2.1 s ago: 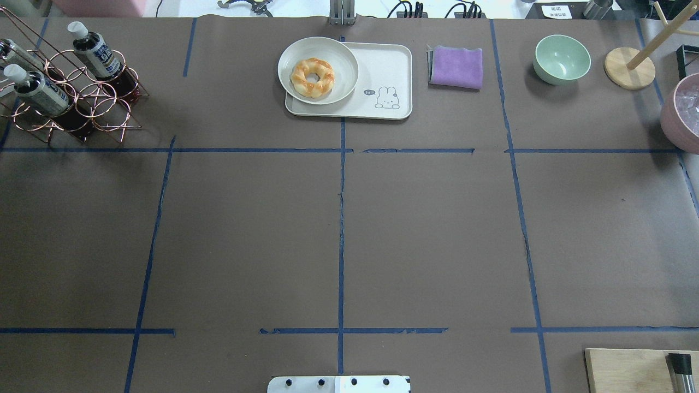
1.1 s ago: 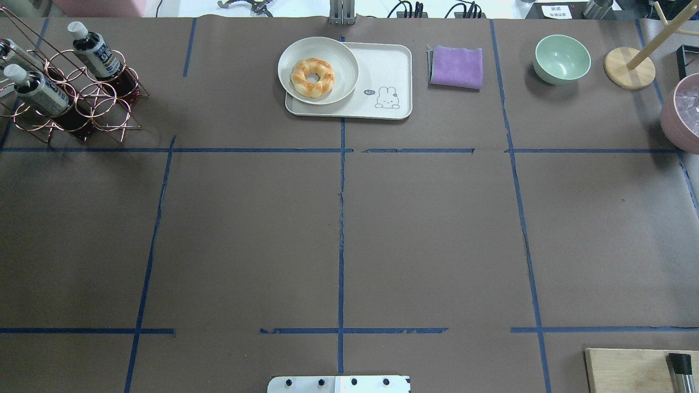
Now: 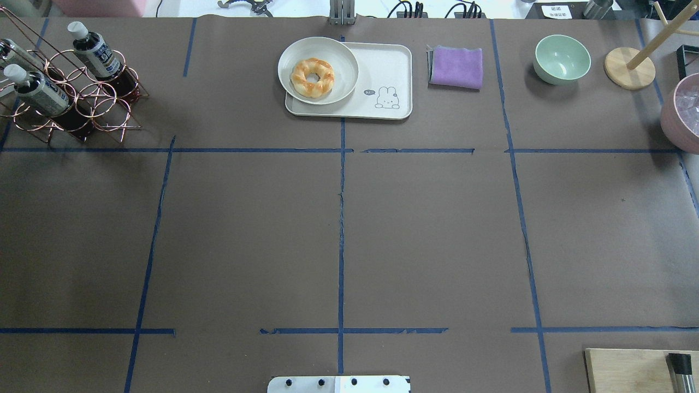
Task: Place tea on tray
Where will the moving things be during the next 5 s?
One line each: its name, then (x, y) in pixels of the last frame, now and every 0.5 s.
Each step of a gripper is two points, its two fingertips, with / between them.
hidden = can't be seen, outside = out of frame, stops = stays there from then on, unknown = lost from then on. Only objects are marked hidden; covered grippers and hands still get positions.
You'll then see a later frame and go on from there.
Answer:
dark tea bottle with white cap: (50, 102) (50, 102) (50, 102) (50, 102) (50, 102) (50, 102) (50, 102) (50, 102) (50, 101) (49, 96) (32, 77)
robot's left gripper: outside outside outside outside/(7, 81) outside/(24, 74) outside/(31, 69) (0, 73)/(39, 73) (7, 72)/(42, 72) (8, 72)/(41, 72) (18, 66)/(34, 66) outside

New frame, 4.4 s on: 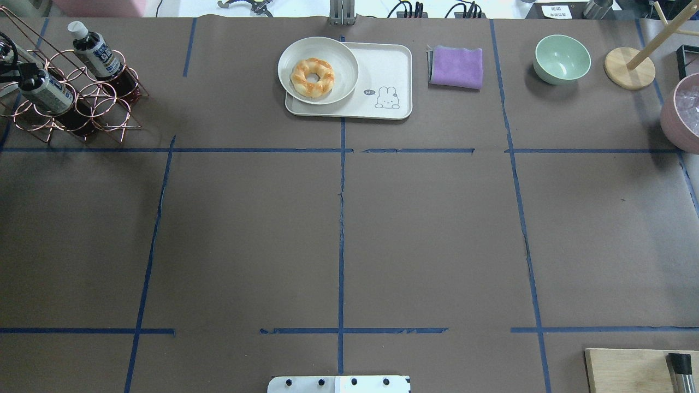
dark tea bottle with white cap: (52, 99) (35, 80) (22, 66) (19, 90) (55, 114) (186, 167) (287, 189) (327, 192) (348, 195) (345, 197) (341, 198)
robot's left gripper: (18, 68)/(35, 68) outside/(6, 44) outside outside (6, 65)/(26, 65) (170, 126)/(191, 126) (268, 155)/(288, 154) (305, 156)/(324, 154) (328, 166)/(346, 165) stops

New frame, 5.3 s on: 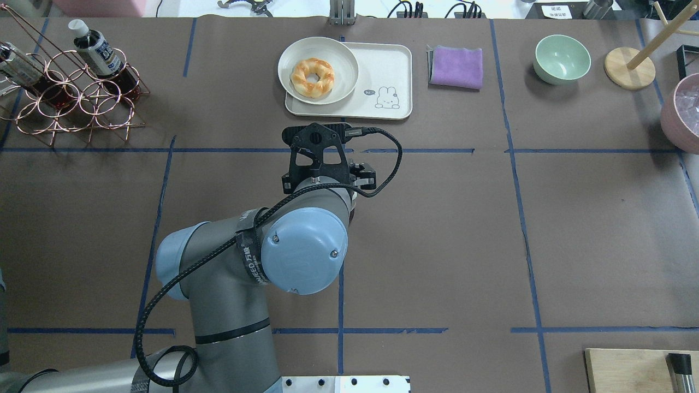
robot's left gripper: (323, 166)/(347, 165) (310, 165)/(360, 163) (290, 130)/(344, 128) (204, 127)/(256, 128) (96, 134)/(150, 144) outside/(49, 149) outside outside outside outside outside
robot's right gripper: outside outside outside outside outside (613, 92)/(659, 96) (483, 113)/(535, 119) (366, 148)/(422, 154) (308, 164)/(362, 169) (305, 167)/(357, 170) (310, 168)/(354, 169)

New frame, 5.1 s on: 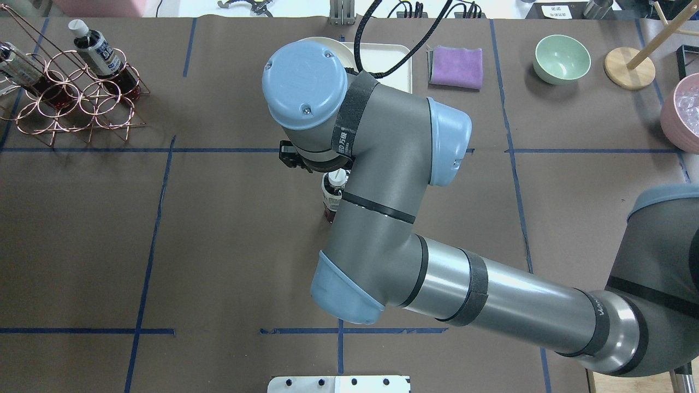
dark tea bottle with white cap: (339, 198) (339, 198) (339, 198) (339, 198) (341, 191) (355, 152) (372, 99) (386, 61) (393, 41) (390, 47) (389, 54)
robot's right gripper: (312, 168)/(354, 170) (319, 171)/(354, 172) (323, 173)/(358, 175) (326, 174)/(356, 175) (332, 170)/(350, 171) (345, 135)/(364, 137) (367, 69)/(385, 70) (392, 20)/(409, 21) (392, 11)/(408, 11) (389, 16)/(404, 16) (386, 27)/(402, 27)

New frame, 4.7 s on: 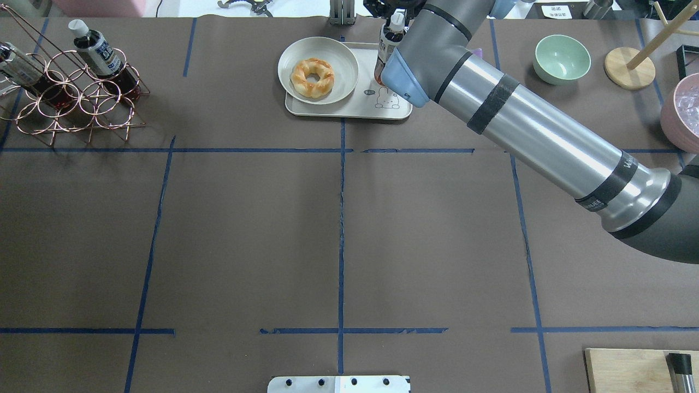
robot's right gripper: (388, 22)/(403, 22) (386, 27)/(401, 27) (389, 27)/(405, 27) (392, 27)/(409, 27) (382, 22)/(423, 22) (404, 10)/(453, 15) (511, 68)/(566, 64) (641, 118)/(691, 103) outside outside outside

